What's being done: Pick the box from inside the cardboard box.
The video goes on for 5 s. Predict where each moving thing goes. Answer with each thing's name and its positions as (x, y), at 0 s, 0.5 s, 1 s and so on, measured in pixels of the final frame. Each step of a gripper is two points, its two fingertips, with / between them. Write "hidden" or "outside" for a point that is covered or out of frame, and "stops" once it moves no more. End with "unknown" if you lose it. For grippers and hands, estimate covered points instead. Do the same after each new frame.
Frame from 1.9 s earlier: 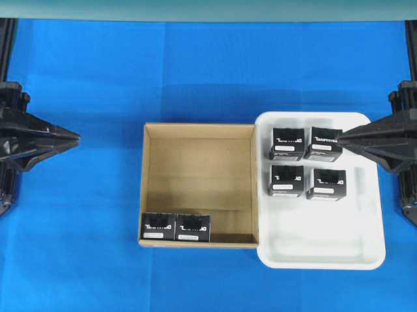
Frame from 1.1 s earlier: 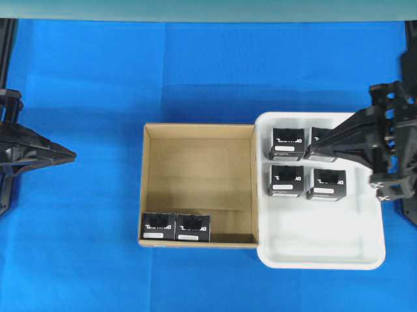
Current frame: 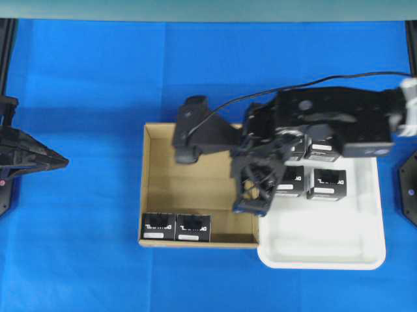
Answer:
small black box with white label: (193, 228) (193, 228) (193, 228) (193, 228) (193, 228) (193, 228) (193, 227) (195, 212) (199, 192) (203, 179) (205, 170)
robot's right gripper: (239, 179)/(239, 179) (210, 192)/(210, 188) (199, 217)/(198, 173) (193, 225)/(197, 186) (186, 244)/(189, 204) (185, 243)/(188, 204) (186, 244)/(188, 205) (188, 227)/(191, 189) (193, 204)/(195, 166) (200, 189)/(199, 152) (198, 180)/(198, 143)

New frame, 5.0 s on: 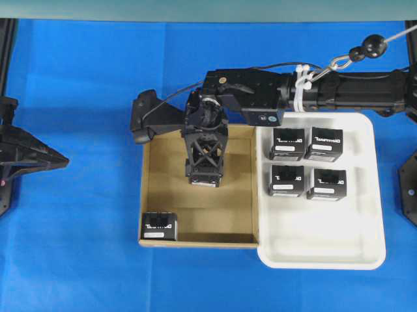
robot's right gripper: (198, 180)/(198, 143) (186, 171)/(191, 131) (200, 136)/(206, 84) (207, 132)/(214, 81) (208, 162)/(214, 116) (205, 180)/(208, 138) (203, 182)/(206, 142) (201, 186)/(204, 147) (200, 193)/(202, 154) (201, 188)/(202, 159) (202, 186)/(202, 160)

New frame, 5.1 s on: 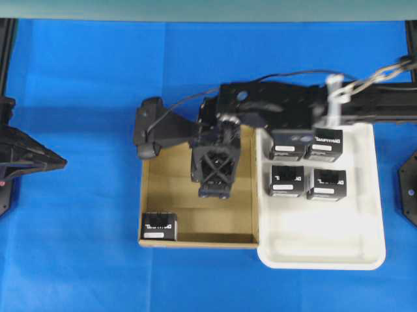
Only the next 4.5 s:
small black box with white label: (208, 167) (230, 138) (262, 134) (281, 168) (300, 201) (296, 210) (291, 214) (289, 216) stops
robot's right gripper: (204, 181)/(204, 154) (229, 159)/(229, 124) (265, 157)/(267, 116) (294, 202)/(294, 161) (301, 224)/(302, 189) (300, 230)/(299, 200) (291, 233)/(288, 206) (289, 235)/(286, 209) (286, 236)/(284, 209) (285, 244)/(281, 202)

